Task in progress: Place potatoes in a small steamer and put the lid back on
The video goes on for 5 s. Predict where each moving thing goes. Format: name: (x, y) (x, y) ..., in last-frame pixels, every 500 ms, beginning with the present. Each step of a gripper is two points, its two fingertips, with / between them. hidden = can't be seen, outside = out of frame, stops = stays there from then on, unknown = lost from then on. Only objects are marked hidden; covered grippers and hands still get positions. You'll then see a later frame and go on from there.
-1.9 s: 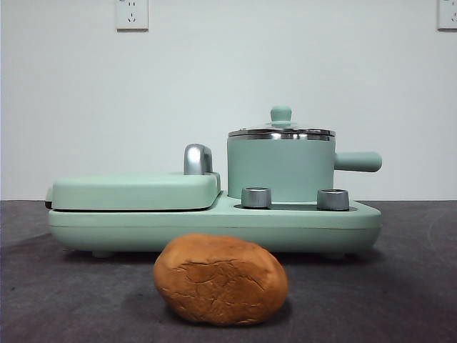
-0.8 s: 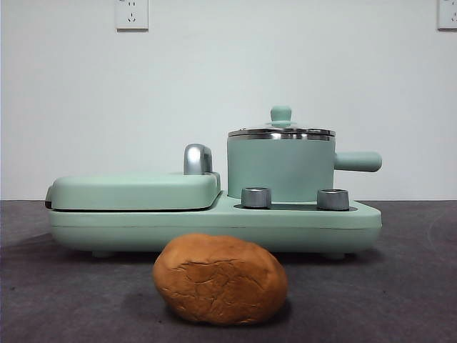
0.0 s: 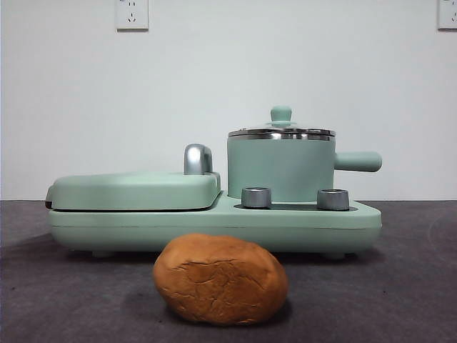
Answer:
glass lid with green knob: (281, 126) (281, 126) (281, 126) (281, 126) (281, 126) (281, 126) (281, 126) (281, 126) (281, 125) (281, 123) (257, 61)
left gripper: outside (130, 31)/(151, 17) (212, 60)/(234, 51) (255, 90)/(278, 84) (266, 110)/(289, 105) (270, 119)/(292, 115) (271, 122)/(294, 118) (275, 122)/(295, 119) (283, 120)/(294, 117) (284, 118)/(293, 115) (260, 48)/(269, 45)

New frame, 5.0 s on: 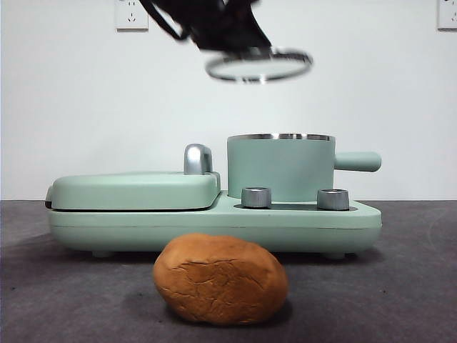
brown potato: (221, 279) (221, 279) (221, 279) (221, 279) (221, 279) (221, 279) (221, 278) (240, 245) (281, 15) (279, 45) (281, 106)
glass lid with green knob: (259, 63) (211, 16) (163, 6) (108, 7) (70, 18) (67, 19) (67, 19) (67, 19) (69, 14) stops
left gripper: (262, 50)/(271, 46) (210, 0)/(223, 0) outside outside outside outside outside outside outside outside outside
right gripper: outside outside outside (363, 22)/(376, 41) (267, 105)/(286, 118) (203, 211)/(231, 201) (210, 272)/(232, 254) (238, 253)/(255, 236) (271, 12)/(303, 7) (268, 42)/(302, 36) (271, 106)/(300, 98)

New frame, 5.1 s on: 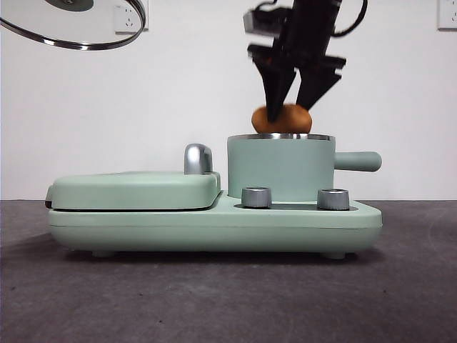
glass lid with green knob: (69, 14) (69, 14) (69, 14) (71, 13) (76, 8) (115, 6) (189, 39) (234, 67) (263, 94) (281, 112) (279, 120)
left gripper: outside outside outside outside outside outside (196, 21)/(211, 17) (235, 51)/(246, 46) (266, 82)/(275, 78) (284, 102)/(292, 98) (284, 110)/(291, 107)
right gripper: (272, 121)/(299, 113) (273, 149)/(295, 143) (275, 79)/(304, 80) outside outside outside outside outside outside outside outside

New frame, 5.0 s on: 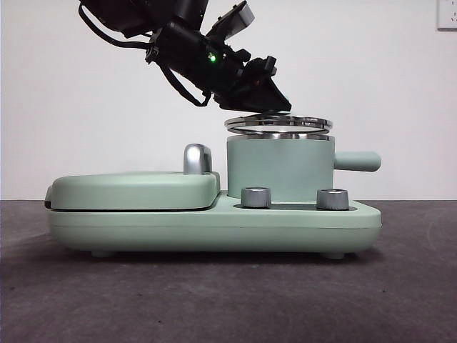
left gripper: (283, 110)/(291, 107) (284, 114)/(291, 111) (286, 118)/(293, 116) (288, 120)/(294, 117) (288, 120)/(295, 117) (269, 118)/(304, 112) (236, 63)/(266, 50) (179, 12)/(208, 0) outside (34, 24)/(54, 0) outside

